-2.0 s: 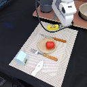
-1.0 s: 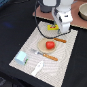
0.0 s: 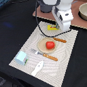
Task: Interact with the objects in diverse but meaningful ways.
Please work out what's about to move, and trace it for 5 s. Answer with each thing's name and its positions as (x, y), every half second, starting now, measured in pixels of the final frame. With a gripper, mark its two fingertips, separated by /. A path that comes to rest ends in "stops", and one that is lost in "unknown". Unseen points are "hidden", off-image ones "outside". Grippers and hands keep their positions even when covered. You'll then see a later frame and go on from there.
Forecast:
yellow butter box: (53, 27) (53, 27) (53, 27) (53, 27) (53, 27) (53, 27) (53, 27) (53, 27) (54, 27) (52, 25) (50, 23)
gripper: (58, 26)/(58, 26) (61, 23)/(61, 22) (62, 17)/(62, 17) (61, 21)/(59, 19) (56, 28)/(53, 20) (53, 30)/(50, 23) (53, 30)/(50, 23) (53, 30)/(50, 25) (53, 28)/(52, 25) (56, 22)/(54, 19) (50, 23)/(49, 20)

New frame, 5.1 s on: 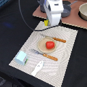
yellow butter box: (50, 22) (43, 29) (36, 35) (34, 38) (29, 39) (26, 40) stops
gripper: (50, 23)/(48, 20) (42, 30)/(41, 27) (35, 36)/(35, 33) (31, 38)/(31, 34) (26, 40)/(27, 36) (25, 41)/(26, 35) (31, 34)/(32, 25) (39, 30)/(39, 21) (45, 30)/(44, 21) (51, 37)/(50, 27) (51, 43)/(51, 32)

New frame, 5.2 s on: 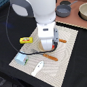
red toy strawberry: (50, 45) hidden hidden hidden hidden hidden hidden hidden (63, 16) (66, 9) (67, 5)
gripper: (49, 45)/(49, 35) (47, 48)/(48, 38) (48, 50)/(50, 40) (48, 53)/(51, 43) (48, 52)/(50, 46) (51, 49)/(53, 42) (57, 39)/(58, 32) (61, 28)/(62, 22) (66, 19)/(65, 13) (68, 12)/(67, 7) (69, 7)/(67, 3)

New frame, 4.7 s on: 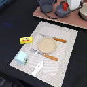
red toy strawberry: (66, 7) (67, 4) (66, 6) (66, 8) (64, 9) (62, 10) (61, 10) (62, 10) (62, 10) (63, 10) hidden
gripper: (69, 10)/(67, 5) (69, 6)/(67, 2) (68, 3)/outside outside outside outside (76, 3)/outside (72, 16)/(68, 8) (68, 28)/(66, 18) (63, 40)/(63, 29) (57, 52)/(59, 40)

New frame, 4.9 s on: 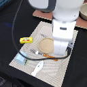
gripper: (58, 50)/(60, 38) (52, 61)/(53, 48) (51, 64)/(48, 51) (49, 67)/(46, 53) (49, 68)/(44, 55) (49, 67)/(42, 55) (48, 68)/(41, 57) (47, 69)/(37, 60) (46, 70)/(35, 61) (45, 70)/(34, 62) (45, 70)/(34, 62)

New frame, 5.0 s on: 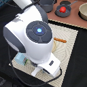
white toy fish: (38, 68) (38, 69) (38, 69) (42, 67) (49, 55) (60, 40) (69, 28) (75, 19) (78, 13) (79, 9) (77, 6)
gripper: (45, 70)/(34, 62) (42, 68)/(38, 65) (42, 68)/(38, 65) (47, 66)/(42, 62) (54, 54)/(49, 51) (66, 37)/(59, 35) (74, 25)/(68, 23) (80, 16)/(73, 15) (83, 9)/(77, 9) (83, 5)/(77, 5) (82, 3)/(78, 1)

